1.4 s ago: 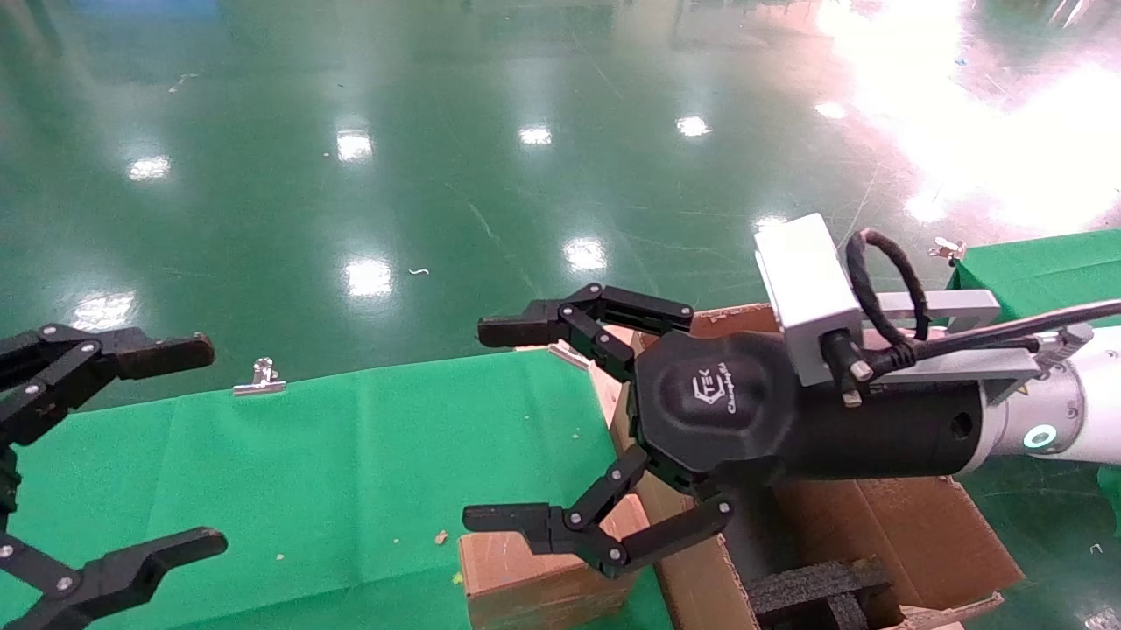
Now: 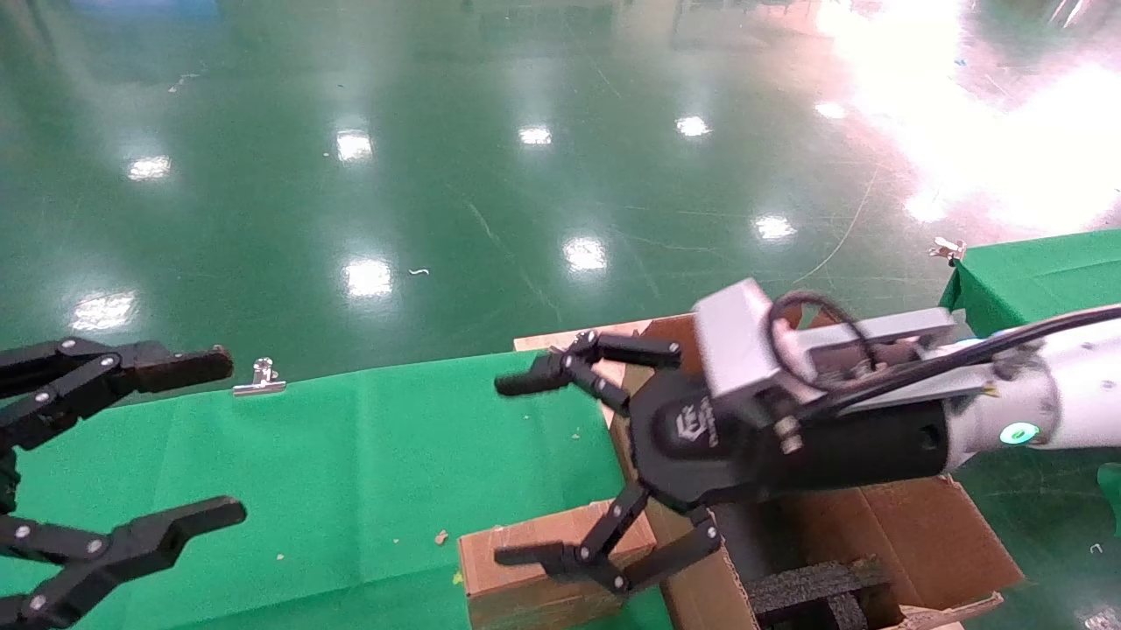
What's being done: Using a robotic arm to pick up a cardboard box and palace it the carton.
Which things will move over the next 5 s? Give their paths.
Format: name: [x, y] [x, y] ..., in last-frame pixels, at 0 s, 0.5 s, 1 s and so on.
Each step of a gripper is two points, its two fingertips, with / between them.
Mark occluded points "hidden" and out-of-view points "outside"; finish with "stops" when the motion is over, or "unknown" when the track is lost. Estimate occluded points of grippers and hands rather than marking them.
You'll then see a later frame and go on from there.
small brown cardboard box: [554, 567] [554, 567] [554, 567] [554, 567] [554, 567] [554, 567] [557, 574] [517, 529] [505, 409] [643, 351] [764, 366]
robot's left gripper: [85, 553]/[81, 404] [110, 503]/[106, 434] [115, 476]/[114, 457] [115, 471]/[115, 461] [114, 485]/[112, 448] [96, 534]/[91, 413] [72, 568]/[69, 396] [64, 579]/[62, 391] stops
robot's right gripper: [506, 548]/[503, 420] [540, 572]/[527, 472] [563, 594]/[541, 503] [584, 595]/[553, 511] [582, 596]/[551, 517] [572, 586]/[552, 532] [563, 572]/[554, 547] [526, 498]/[520, 479] [528, 362]/[522, 343] [722, 323]/[718, 306] [863, 373]/[861, 357]

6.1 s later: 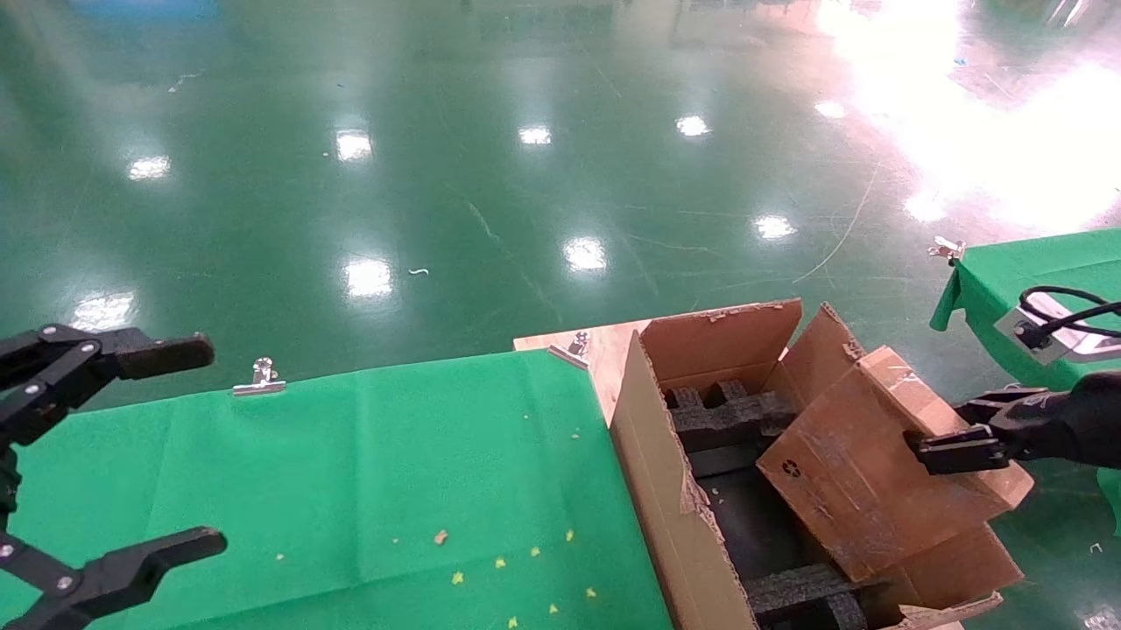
small brown cardboard box: [892, 464] [887, 462] [883, 459] [873, 443] [863, 427] [859, 450] [848, 463] [842, 477] [836, 488] stops
robot's right gripper: [902, 430]/[909, 424] [897, 429]/[904, 424] [887, 415]/[896, 413] [873, 384]/[883, 382] [867, 401]/[876, 399] [863, 418]/[872, 416] [848, 430]/[857, 427] [837, 451]/[846, 448] [832, 480]/[841, 477] [824, 487]/[832, 483] [818, 487]/[834, 480]

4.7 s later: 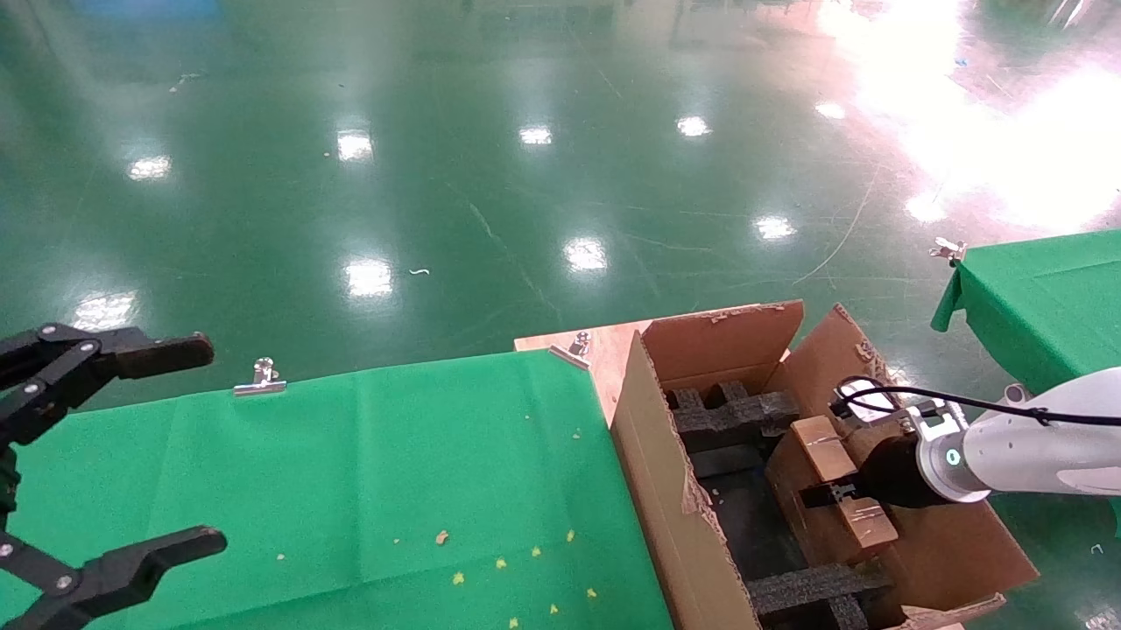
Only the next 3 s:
small brown cardboard box: [830, 492] [829, 492] [822, 499] [813, 507] [804, 516] stops
robot's right gripper: [821, 487]/[831, 484] [816, 487]/[839, 478] [807, 465]/[849, 449] [763, 388]/[812, 369] [651, 382]/[696, 366] [615, 388]/[658, 365] [555, 407]/[593, 359]

